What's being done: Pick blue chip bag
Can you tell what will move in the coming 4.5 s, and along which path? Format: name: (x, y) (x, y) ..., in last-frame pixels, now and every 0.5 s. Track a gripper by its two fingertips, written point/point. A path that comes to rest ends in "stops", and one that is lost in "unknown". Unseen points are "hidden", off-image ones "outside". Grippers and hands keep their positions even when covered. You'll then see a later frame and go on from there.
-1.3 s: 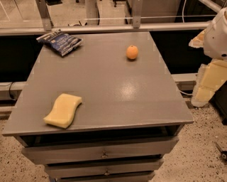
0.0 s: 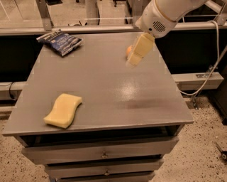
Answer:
blue chip bag: (60, 43) (60, 43) (60, 43) (60, 43) (60, 43) (60, 43) (59, 41) (58, 39) (57, 33) (55, 23)
robot gripper: (130, 66)/(136, 24) (121, 66)/(128, 26) (100, 63)/(110, 27) (78, 58)/(90, 28) (65, 55)/(77, 27) (56, 53)/(69, 26) (58, 51)/(66, 33) (62, 46)/(65, 40) (65, 38)/(67, 33) (66, 28)/(68, 22)

